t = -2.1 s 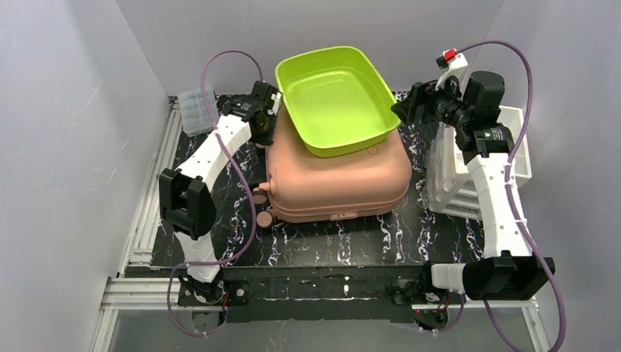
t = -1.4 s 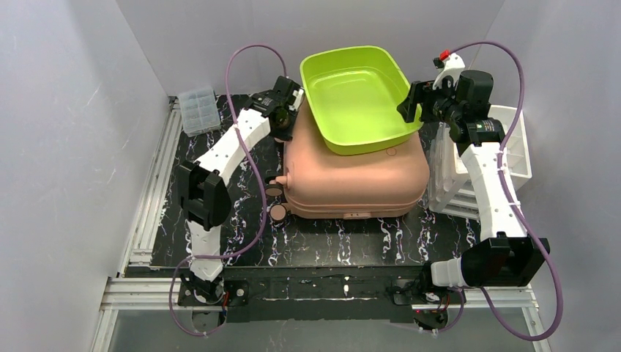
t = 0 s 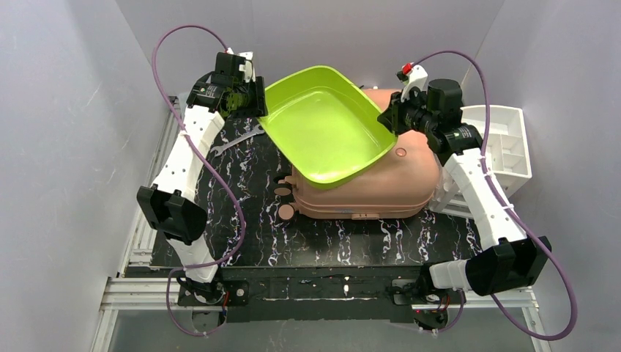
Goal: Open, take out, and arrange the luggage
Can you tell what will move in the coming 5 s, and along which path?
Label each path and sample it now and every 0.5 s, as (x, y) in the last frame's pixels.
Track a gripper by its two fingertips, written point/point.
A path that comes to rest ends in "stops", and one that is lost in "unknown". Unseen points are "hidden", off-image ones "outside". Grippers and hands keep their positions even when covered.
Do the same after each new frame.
green plastic tray: (325, 126) (305, 129) (259, 130) (210, 143) (215, 158) (212, 174) (205, 191) (202, 201) (202, 201) (197, 199) (183, 191)
robot's left gripper: (253, 113)/(266, 112) (247, 113)/(251, 112) (178, 127)/(182, 125) (139, 151)/(143, 149) (143, 153)/(148, 152) (169, 147)/(172, 148) (153, 148)/(172, 158) (161, 128)/(192, 141) (224, 170)/(250, 177) (235, 190)/(251, 195) (218, 201)/(223, 204)
robot's right gripper: (379, 117)/(381, 116) (364, 128)/(387, 117) (367, 128)/(391, 115) (371, 133)/(395, 121) (372, 134)/(397, 122) (372, 134)/(397, 122) (373, 137)/(398, 125) (373, 139)/(398, 127) (376, 144)/(401, 130) stops

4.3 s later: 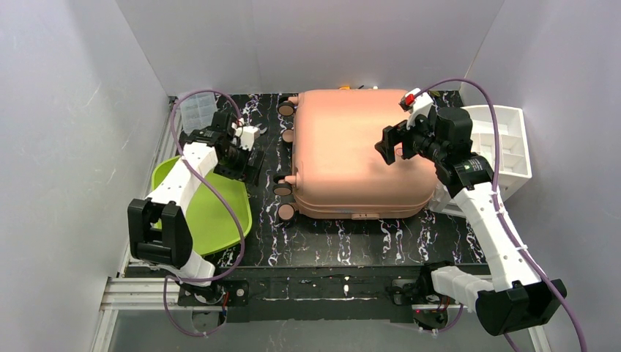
green plastic tray: (202, 201) (188, 194) (172, 188) (163, 185) (162, 187) stops
pink wheeled suitcase: (363, 154) (363, 154) (363, 154) (363, 154) (363, 154) (363, 154) (363, 154) (363, 154) (363, 154) (361, 154) (350, 148)
robot's left gripper: (233, 178)/(257, 185) (234, 195)/(241, 197) (206, 203)/(211, 206) (201, 201)/(205, 203) (204, 192)/(207, 193) (196, 194)/(200, 194) (178, 168)/(211, 170) (237, 125)/(266, 137) (271, 159)/(286, 174) (284, 171)/(292, 184) (279, 206)/(285, 221)
robot's right gripper: (376, 144)/(401, 130) (376, 144)/(401, 130) (376, 145)/(400, 130) (375, 145)/(400, 130) (375, 145)/(399, 130) (375, 145)/(399, 131) (385, 142)/(410, 123) (407, 172)/(434, 149) (422, 186)/(450, 167) (418, 184)/(444, 164) (409, 175)/(430, 155)

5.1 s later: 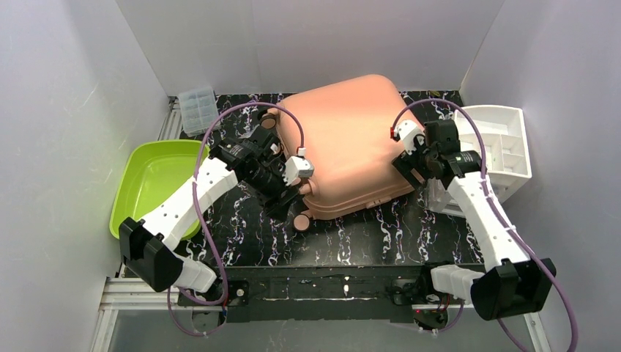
pink wheeled suitcase: (348, 147) (342, 140) (337, 133) (337, 133) (337, 133) (337, 135) (338, 140) stops
robot's left gripper: (279, 205)/(285, 219) (281, 199)/(287, 211) (232, 95)/(257, 105) (242, 113)/(263, 119) (250, 114)/(266, 120) (255, 122)/(268, 129) (259, 140)/(270, 145) (261, 150)/(271, 154) (255, 147)/(272, 154) (240, 105)/(268, 115) (236, 113)/(262, 113)
robot's right gripper: (410, 177)/(431, 157) (393, 158)/(416, 143) (396, 150)/(422, 133) (418, 170)/(447, 154) (440, 179)/(470, 164) (448, 172)/(476, 158) (468, 184)/(499, 173) (441, 152)/(478, 138) (396, 152)/(423, 137) (403, 161)/(430, 145) (417, 170)/(443, 152)

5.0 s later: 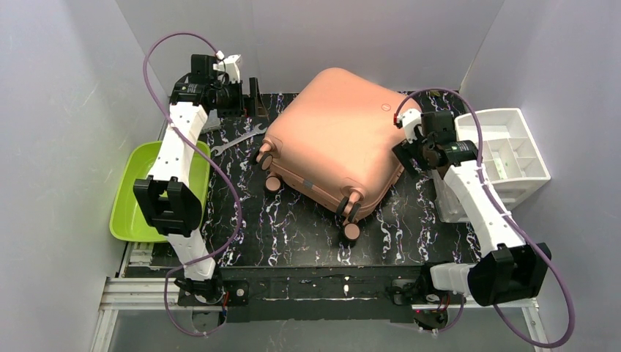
pink wheeled suitcase: (339, 145) (335, 142) (331, 140) stops
robot's left gripper: (242, 114)/(267, 113) (240, 138)/(265, 140) (239, 147)/(263, 154) (241, 153)/(265, 161) (239, 154)/(263, 162) (238, 153)/(262, 162) (242, 151)/(265, 161) (247, 143)/(268, 151) (256, 149)/(274, 155) (255, 148)/(273, 153) (242, 144)/(264, 151)
robot's right gripper: (413, 167)/(438, 150) (413, 146)/(439, 131) (402, 127)/(429, 115) (397, 130)/(423, 118) (396, 127)/(423, 115) (397, 128)/(424, 117) (398, 129)/(425, 118) (405, 136)/(432, 124) (400, 127)/(427, 116) stops

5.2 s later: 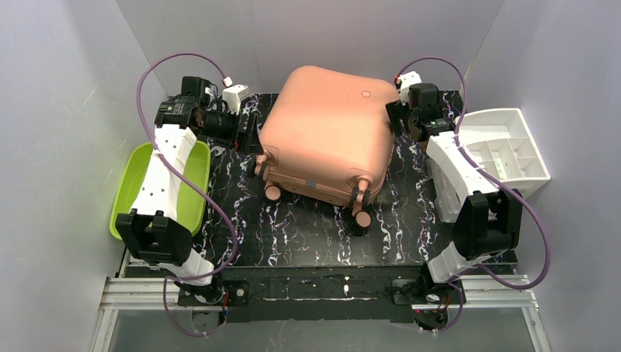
robot's left gripper: (242, 145)/(264, 152) (244, 138)/(266, 144) (256, 130)/(274, 132) (255, 152)/(272, 156) (257, 167)/(272, 172) (241, 167)/(257, 181) (248, 180)/(258, 191) (255, 179)/(262, 187) (259, 181)/(263, 185) stops
robot's right gripper: (403, 124)/(430, 115) (404, 122)/(432, 115) (399, 116)/(427, 109) (387, 102)/(413, 95) (368, 88)/(393, 77) (371, 124)/(395, 104) (383, 149)/(405, 129) (383, 149)/(405, 130) (383, 150)/(405, 130) (389, 161)/(410, 140) (391, 159)/(412, 140)

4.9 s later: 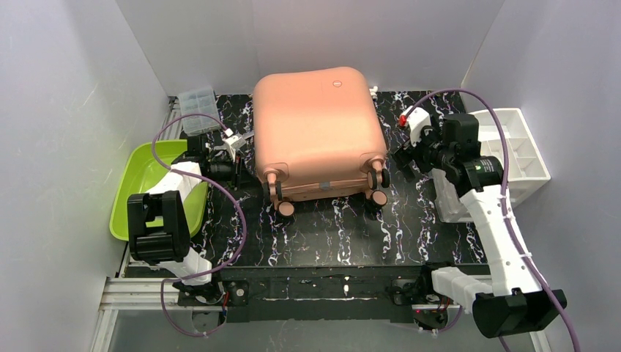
robot's left gripper: (260, 183)/(261, 184) (259, 183)/(260, 185) (256, 185)/(257, 187) (254, 187)/(254, 190) (250, 195)/(250, 197) (249, 176)/(255, 190) (257, 173)/(261, 185) (259, 179)/(260, 181) (260, 180)/(261, 186) (259, 174)/(263, 189) (260, 180)/(261, 182)
robot's right gripper: (397, 164)/(419, 143) (386, 157)/(406, 140) (378, 149)/(397, 132) (369, 144)/(386, 130) (365, 142)/(382, 128) stops

